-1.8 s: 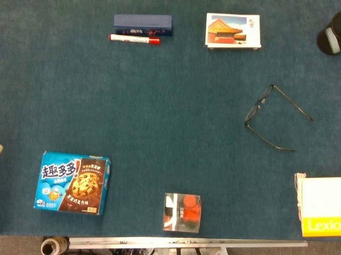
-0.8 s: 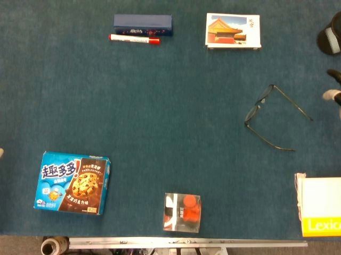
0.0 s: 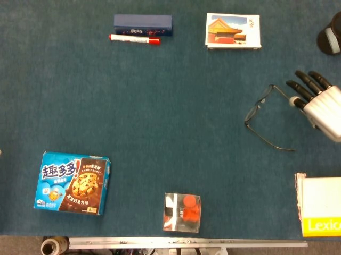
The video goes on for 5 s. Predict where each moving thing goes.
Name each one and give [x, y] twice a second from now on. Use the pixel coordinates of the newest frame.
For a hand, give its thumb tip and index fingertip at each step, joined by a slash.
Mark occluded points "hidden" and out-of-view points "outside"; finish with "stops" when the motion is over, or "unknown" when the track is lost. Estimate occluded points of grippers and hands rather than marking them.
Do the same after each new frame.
thin-framed eyeglasses: [271, 114] [271, 114] [271, 114] [271, 114] [265, 111] [258, 101] [256, 95] [249, 88] [253, 92] stops
right robot hand: [312, 122]/[291, 102] [295, 123]/[277, 107] [283, 122]/[268, 111] [272, 118]/[260, 111] [262, 110]/[252, 106] [255, 102]/[245, 96] [254, 100]/[243, 94] [254, 103]/[244, 98] [250, 105]/[240, 101] [253, 105]/[241, 98] [254, 101]/[240, 89]

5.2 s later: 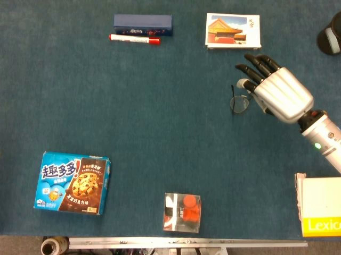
right robot hand: [254, 99]/[239, 84] [256, 89]/[238, 69] [279, 63]/[262, 42] [283, 60]/[267, 39] [282, 61]/[267, 40] [277, 63]/[262, 41] [271, 63]/[257, 40] [264, 71]/[248, 49] [257, 81]/[242, 62] [255, 87]/[240, 70] [254, 91]/[240, 75]

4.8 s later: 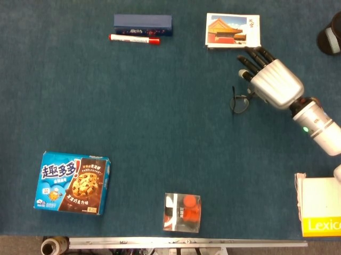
right robot hand: [255, 90]/[240, 73] [253, 92]/[241, 77] [253, 94]/[241, 80] [252, 96]/[239, 80] [247, 95]/[233, 78] [245, 95]/[231, 78] [245, 95]/[231, 78] [241, 89]/[225, 71] [233, 88]/[216, 69] [229, 91]/[211, 73] [237, 92]/[220, 73]

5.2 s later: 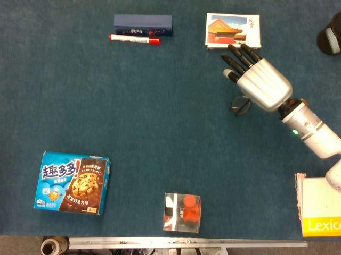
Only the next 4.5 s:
right robot hand: [242, 92]/[225, 73] [247, 94]/[232, 75] [249, 95]/[234, 77] [250, 95]/[234, 78] [254, 92]/[241, 74] [256, 95]/[244, 79] [256, 95]/[242, 78] [280, 100]/[266, 78] outside outside

